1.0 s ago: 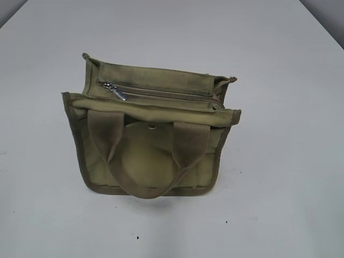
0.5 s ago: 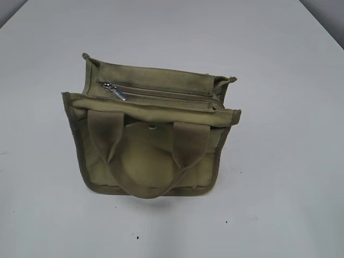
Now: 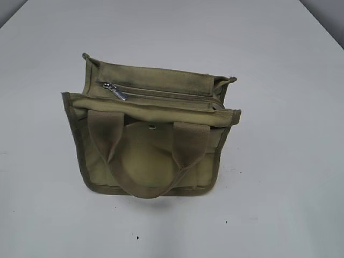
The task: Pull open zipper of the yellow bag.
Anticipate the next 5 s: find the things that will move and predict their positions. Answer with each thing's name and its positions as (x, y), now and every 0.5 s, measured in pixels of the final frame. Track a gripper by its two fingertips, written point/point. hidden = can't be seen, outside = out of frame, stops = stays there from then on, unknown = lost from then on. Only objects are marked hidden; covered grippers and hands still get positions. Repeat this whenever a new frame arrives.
yellow canvas bag: (150, 128) (150, 128) (150, 128) (150, 128) (150, 128) (151, 128) (153, 129) (153, 129) (154, 130) (158, 130) (159, 130)
robot's left gripper: outside outside outside (12, 68)/(20, 56) (83, 81)/(96, 67) (109, 80)/(121, 67) (124, 69)/(125, 68) (126, 69)/(127, 68) (127, 71)/(128, 70) (131, 68)/(132, 67) (132, 66)/(133, 65)
robot's right gripper: outside outside outside outside (227, 94)/(255, 72) (169, 60)/(189, 41) (126, 82)/(135, 64) (114, 97)/(123, 79) (124, 101)/(125, 101) (169, 105)/(169, 105) (259, 111)/(260, 111)

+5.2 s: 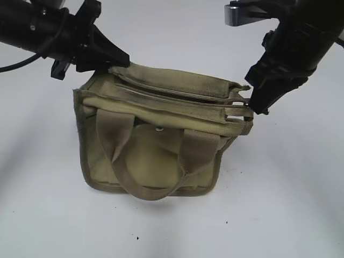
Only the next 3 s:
yellow canvas bag: (159, 130) (152, 128) stops
robot's left gripper: (131, 67)/(133, 65) (68, 53)/(86, 44) outside outside stops
robot's right gripper: (254, 112)/(255, 111) (272, 127)/(297, 116) outside outside outside outside outside

